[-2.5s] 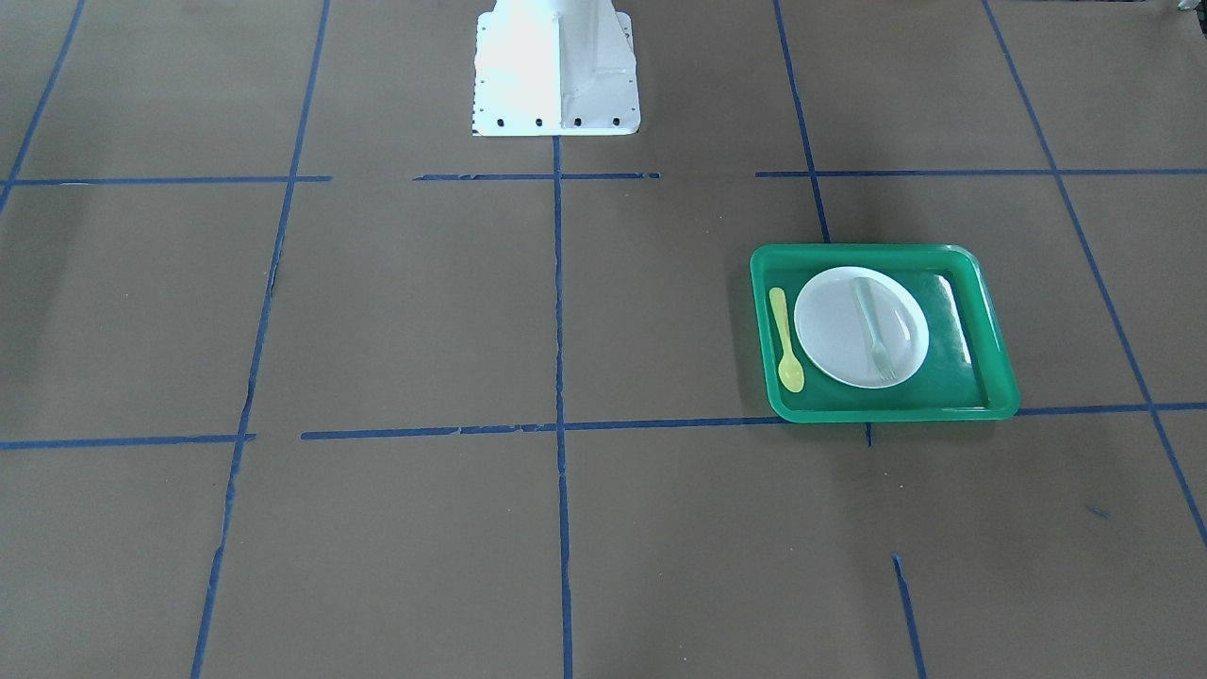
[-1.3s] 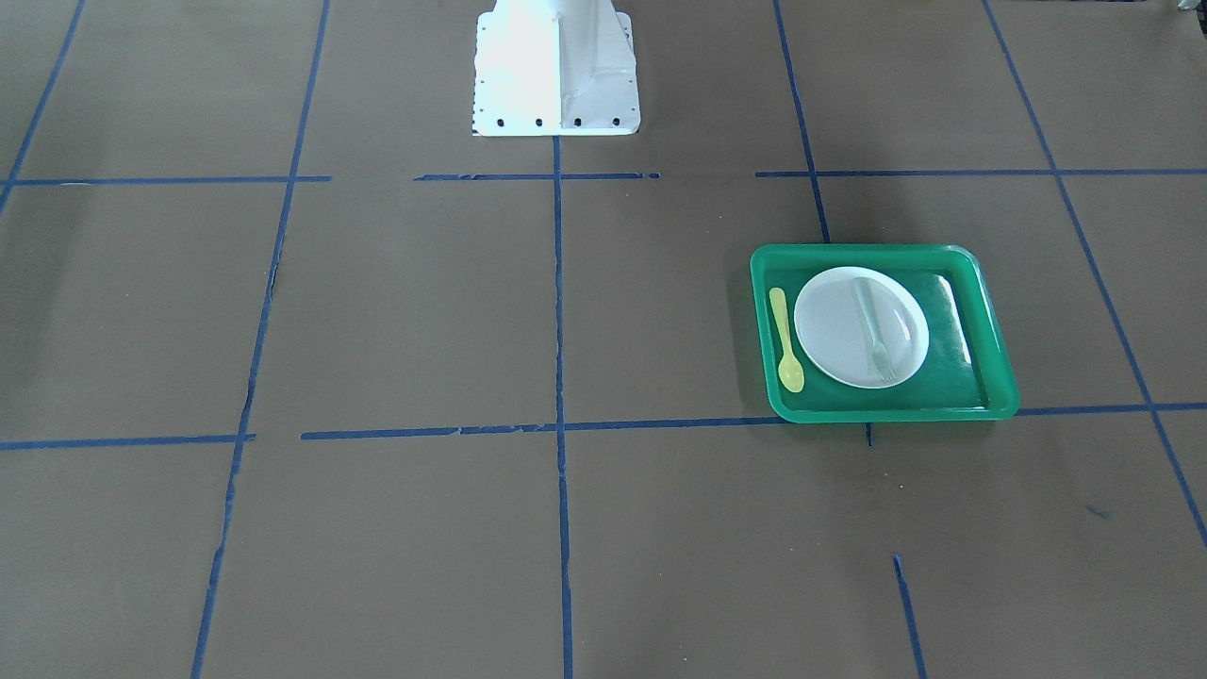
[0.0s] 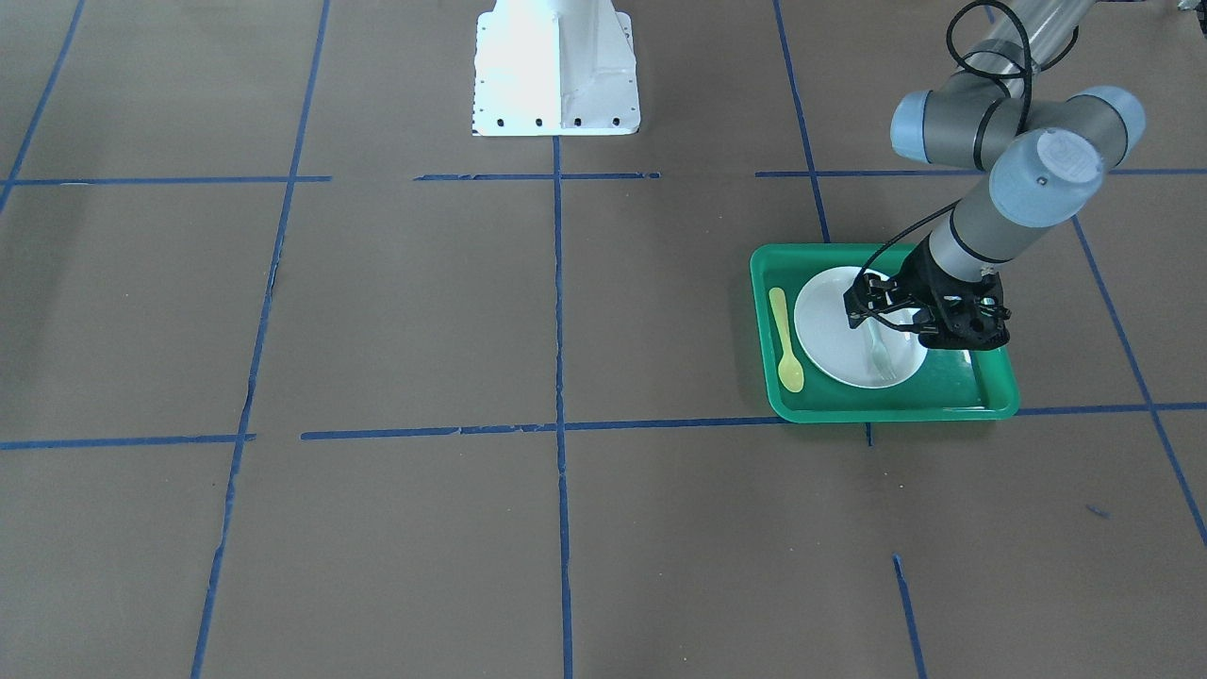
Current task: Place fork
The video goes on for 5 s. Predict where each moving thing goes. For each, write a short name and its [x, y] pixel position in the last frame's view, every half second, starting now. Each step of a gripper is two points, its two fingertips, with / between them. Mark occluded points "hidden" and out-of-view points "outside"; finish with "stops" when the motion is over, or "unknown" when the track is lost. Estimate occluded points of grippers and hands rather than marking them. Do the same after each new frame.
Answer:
pale green plastic fork: [873, 326] [873, 326] [873, 326] [873, 326] [873, 326] [873, 326] [888, 322] [930, 311] [946, 316] [948, 328] [949, 336]
robot's left gripper: [916, 324]/[857, 322] [903, 329]/[849, 328] [902, 330]/[854, 329] [896, 331]/[859, 331] [894, 332]/[863, 332] [882, 332]/[872, 333] [880, 320]/[871, 320] [940, 304]/[930, 305] [952, 315]/[943, 315] [956, 330]/[946, 330] [958, 337]/[948, 337]

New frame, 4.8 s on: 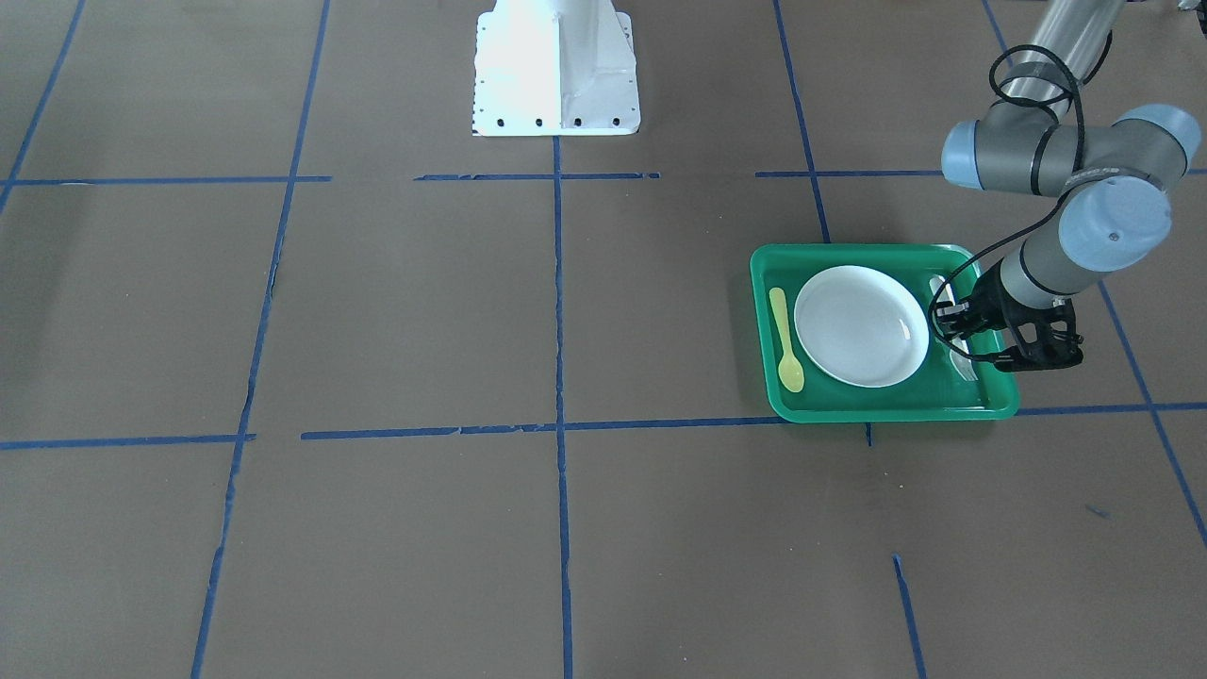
robot's left gripper: [958, 335]/[948, 336] [965, 337]/[942, 339] [1031, 333]/[972, 337] outside/[1154, 301] outside outside outside outside outside stops

